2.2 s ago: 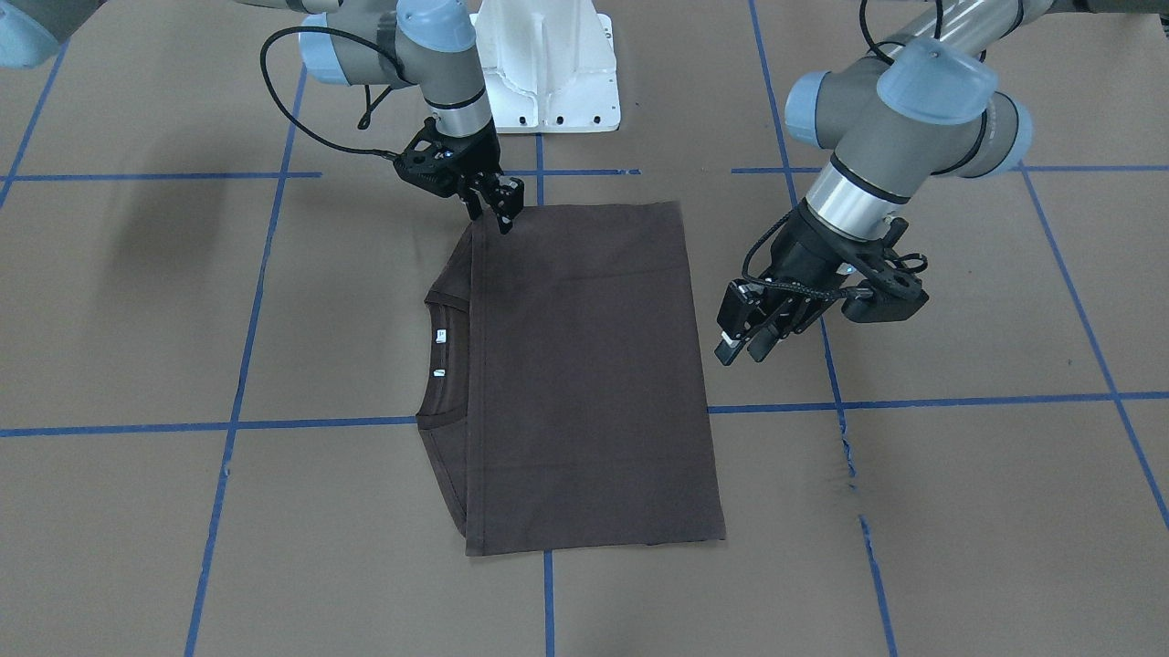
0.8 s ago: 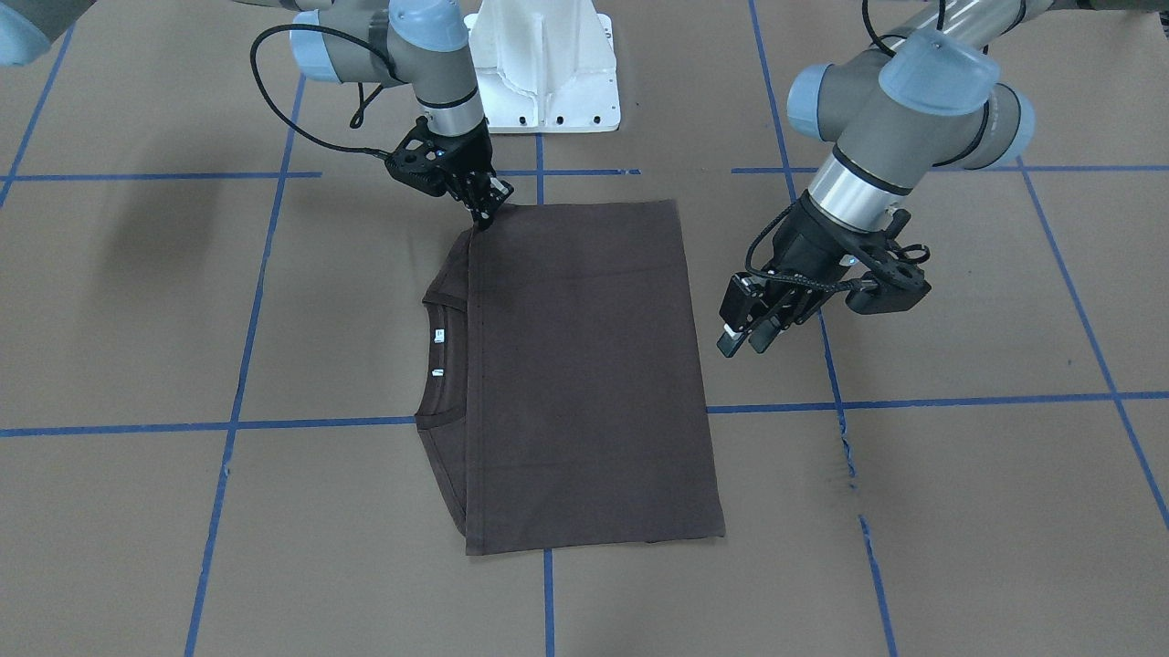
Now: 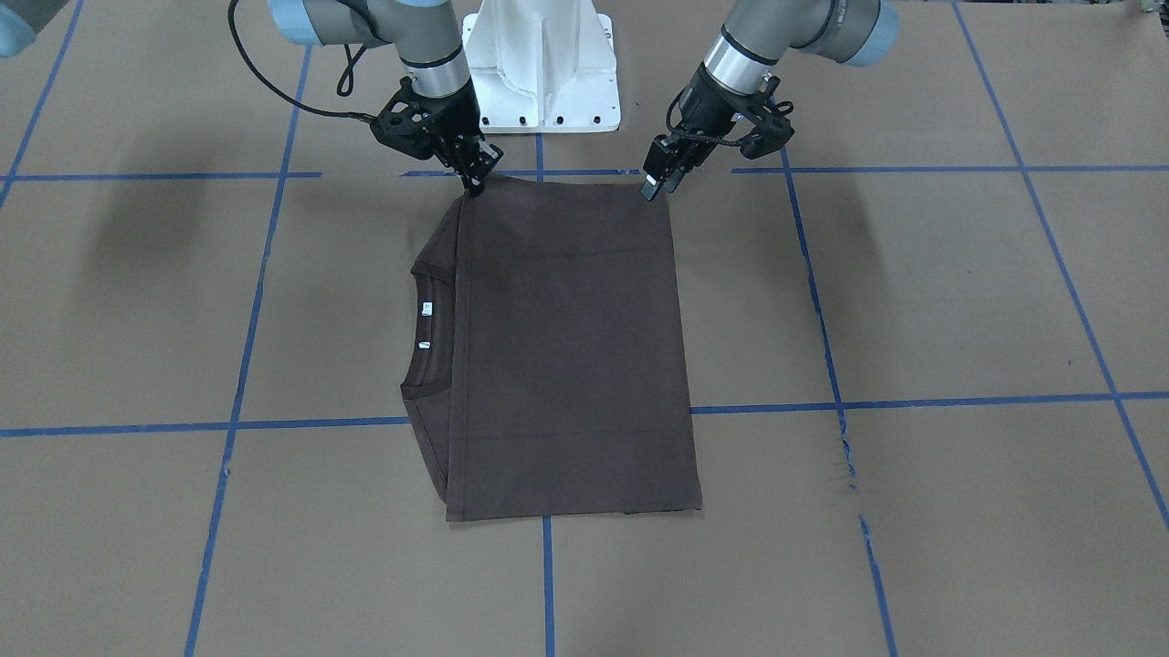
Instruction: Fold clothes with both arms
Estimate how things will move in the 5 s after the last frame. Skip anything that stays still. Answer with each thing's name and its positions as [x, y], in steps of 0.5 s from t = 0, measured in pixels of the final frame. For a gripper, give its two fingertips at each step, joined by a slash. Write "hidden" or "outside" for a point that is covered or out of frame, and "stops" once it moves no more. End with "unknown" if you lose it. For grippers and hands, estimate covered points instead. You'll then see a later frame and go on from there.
dark brown T-shirt: [552, 352] [552, 352] [551, 351] [544, 335] [536, 319] [530, 305] [530, 305] [527, 330] [524, 356] [521, 382] [521, 383]
robot's left gripper: [664, 194]/[645, 201] [668, 190]/[649, 199] [667, 189]/[648, 198] [659, 189]/[650, 193] [639, 180]/[638, 181] [610, 126]/[610, 126] [599, 142]/[598, 142] [622, 221]/[621, 221] [642, 338]/[642, 339] [691, 418]/[666, 428] [698, 378]/[675, 384]
robot's right gripper: [478, 198]/[475, 196] [478, 197]/[475, 196] [478, 197]/[475, 196] [477, 197]/[474, 196] [472, 193]/[469, 192] [457, 154]/[454, 153] [445, 186]/[442, 185] [442, 268]/[440, 266] [450, 379]/[448, 377] [451, 499]/[422, 476] [453, 505]/[404, 465]

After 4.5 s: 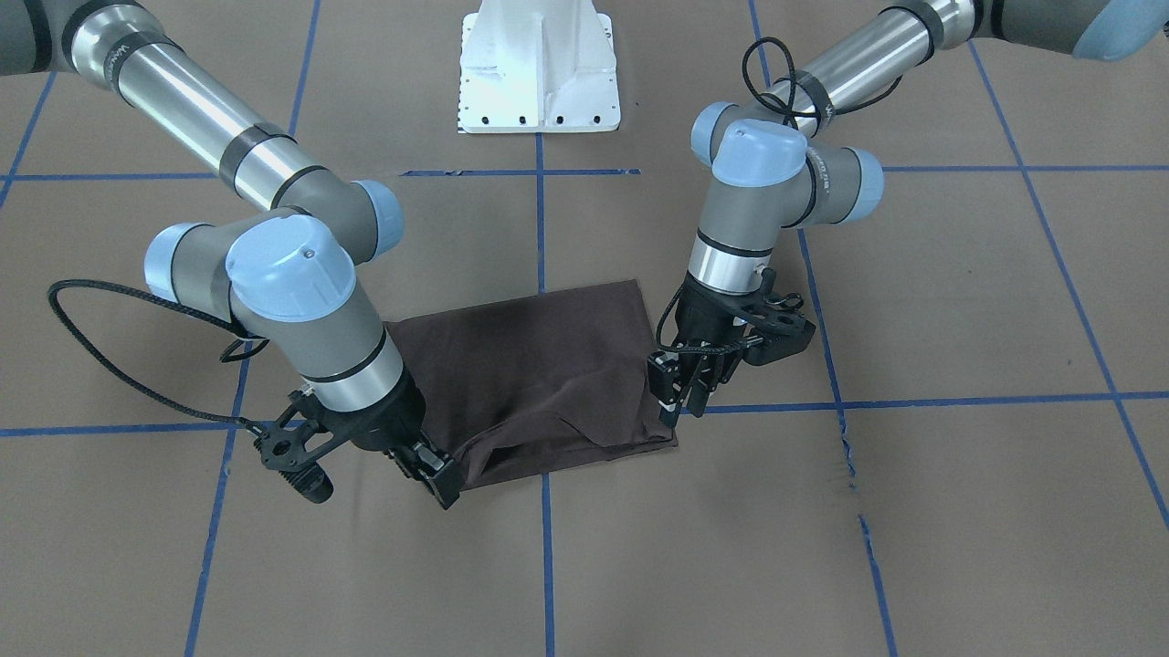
robot's left gripper: [692, 417]/[667, 427] [698, 377]/[675, 383] [695, 370]/[675, 375] [694, 366]/[673, 371] [696, 367]/[676, 372] [706, 371]/[686, 376] [745, 384]/[725, 389] [927, 393]/[903, 393] outside/[1143, 349] outside outside
robot's right gripper: [450, 501]/[420, 477] [454, 503]/[405, 464] [507, 438]/[491, 429] [519, 416]/[519, 416] [517, 447]/[517, 447] [496, 497]/[496, 497] [415, 546]/[415, 546] [92, 537]/[92, 537] outside outside outside

